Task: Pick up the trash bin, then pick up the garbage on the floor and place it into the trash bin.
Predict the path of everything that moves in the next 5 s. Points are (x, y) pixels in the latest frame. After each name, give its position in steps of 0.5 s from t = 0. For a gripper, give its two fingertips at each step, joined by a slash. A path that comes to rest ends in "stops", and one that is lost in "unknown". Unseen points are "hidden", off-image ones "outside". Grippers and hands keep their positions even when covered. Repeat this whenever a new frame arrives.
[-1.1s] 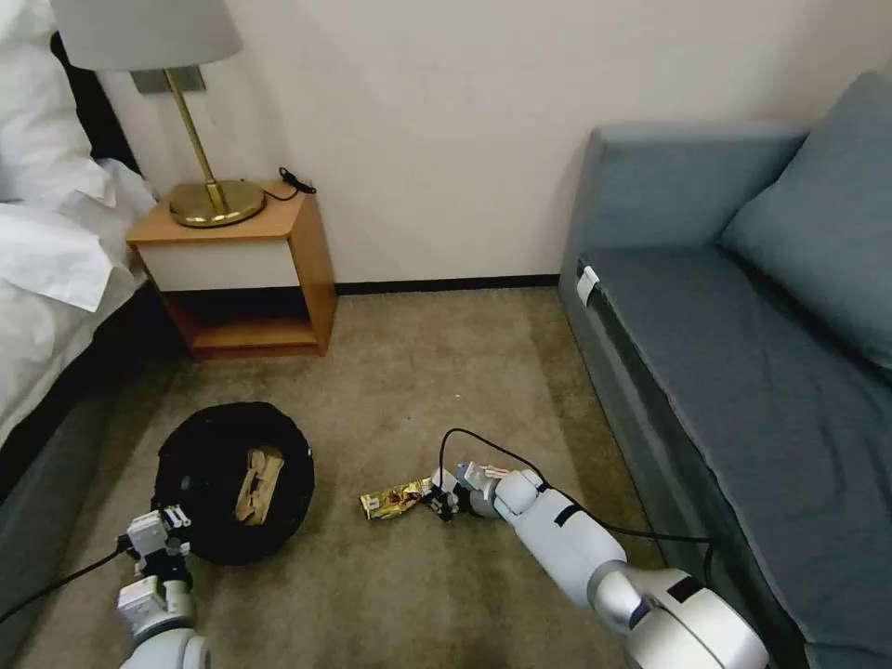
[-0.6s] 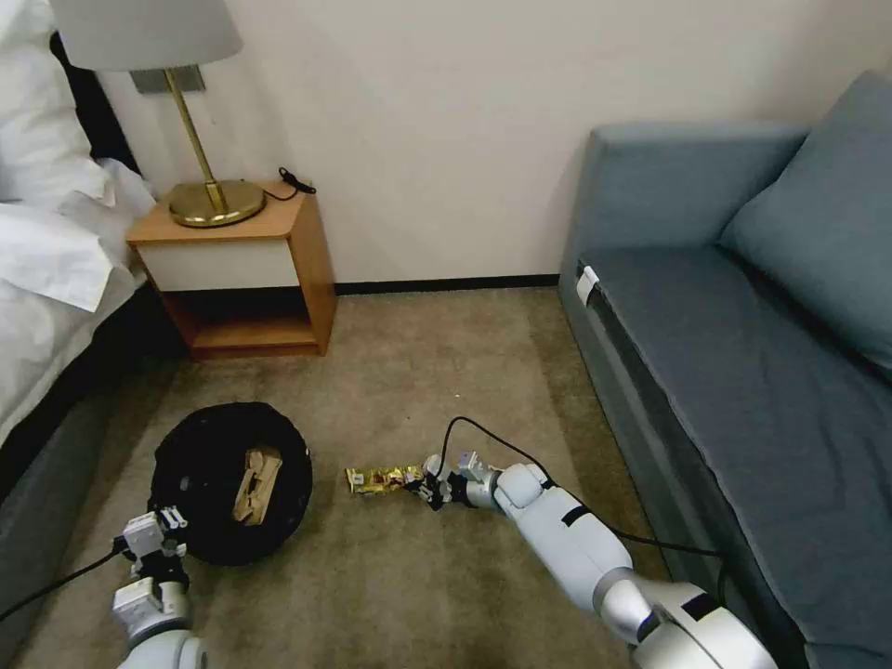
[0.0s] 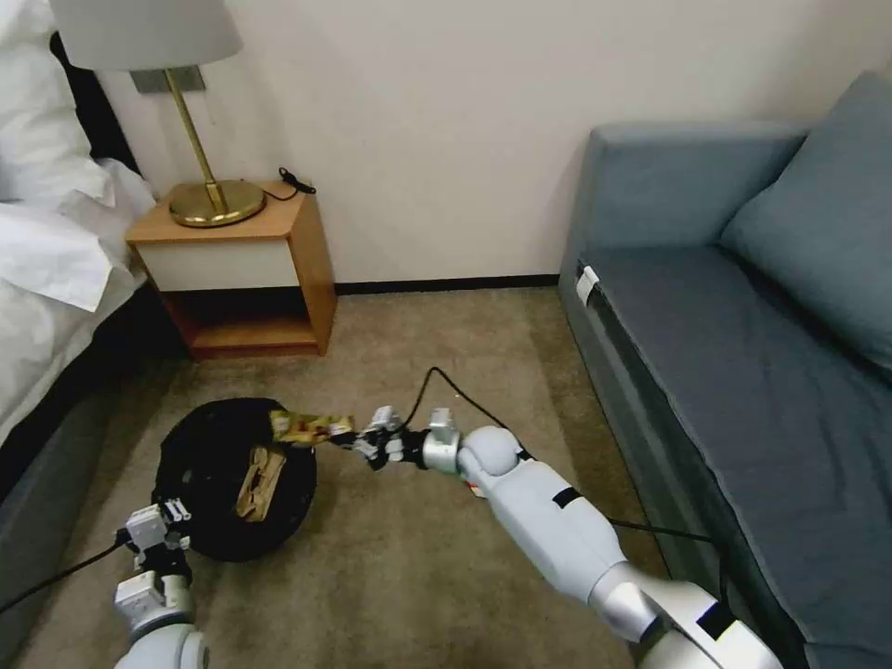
trash bin with black liner: (236, 479) (251, 481) (263, 478) (256, 475) (249, 471) (241, 468) (240, 469) (240, 470) stops
yellow snack wrapper: (312, 428) (229, 440) (249, 447) (242, 469) (246, 491) (258, 499) (259, 501) (259, 503) stops
crushed red and white paper cup: (495, 482) (495, 482) (495, 482) (495, 482) (495, 482) (495, 482) (495, 482) (494, 483) (493, 483) (474, 476) (402, 437)
crumpled brown paper: (261, 484) (273, 489) (286, 486) (280, 481) (275, 474) (270, 467) (269, 467) (269, 469) stops
robot's left gripper: (166, 477)/(168, 477) (184, 474)/(186, 474) (194, 471)/(196, 471) (190, 469)/(192, 468) (175, 466)/(177, 465) (167, 467)/(169, 466) (167, 468)/(169, 467) (171, 471)/(173, 470) stops
robot's right gripper: (326, 442)/(326, 442) (257, 449)/(257, 450) (275, 458)/(275, 458) (281, 446)/(266, 469) (309, 415)/(278, 461) (384, 415)/(359, 458) (467, 448)/(447, 488) (495, 453)/(475, 489) (483, 462)/(473, 480) (476, 473)/(476, 473) (422, 418)/(422, 418)

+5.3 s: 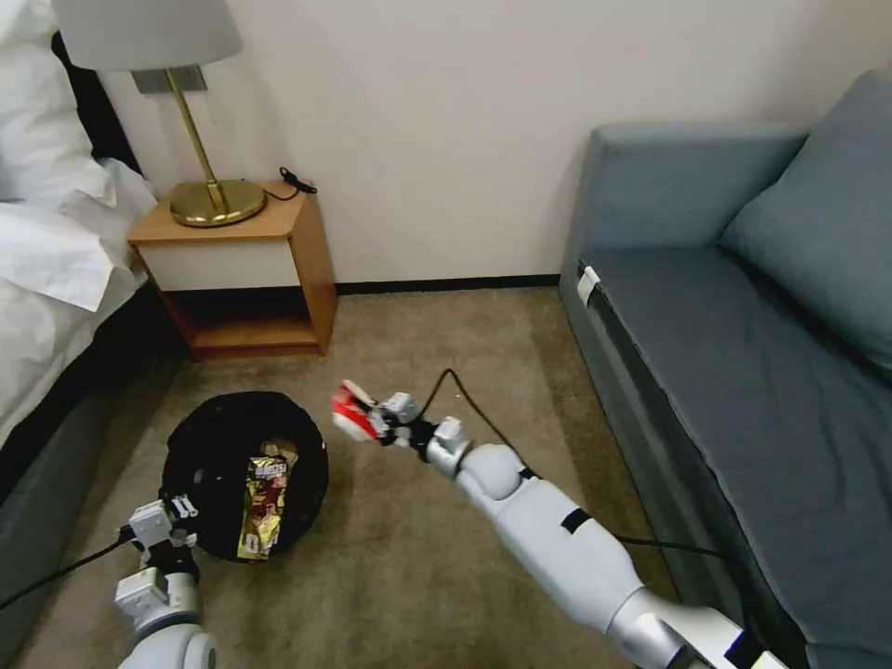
trash bin with black liner: (245, 477) (254, 477) (263, 477) (248, 469) (227, 459) (226, 452) (232, 448) (240, 457) stops
yellow snack wrapper: (263, 509) (272, 511) (281, 514) (271, 502) (255, 487) (241, 475) (230, 467) hidden hidden hidden hidden
crushed red and white paper cup: (360, 414) (319, 437) (278, 460) (264, 458) (255, 450) (240, 452) (228, 456) stops
crumpled brown paper: (273, 475) hidden hidden hidden (256, 454) (255, 448) (255, 444) (259, 453) stops
robot's left gripper: (173, 476)/(175, 475) (183, 471)/(185, 470) (192, 471)/(194, 470) (195, 476)/(197, 476) (160, 485)/(162, 484) (168, 487)/(169, 485) (176, 489)/(177, 487) (178, 502)/(187, 483) (98, 509)/(139, 458) (99, 422)/(181, 401) (154, 438)/(233, 429)
robot's right gripper: (357, 399)/(357, 399) (263, 412)/(262, 412) (268, 444)/(264, 449) (271, 430)/(244, 464) (299, 339)/(243, 380) (348, 342)/(295, 375) (356, 353)/(305, 387) (363, 366)/(312, 401) (383, 369)/(332, 398) (457, 369)/(404, 381) (499, 398)/(445, 408)

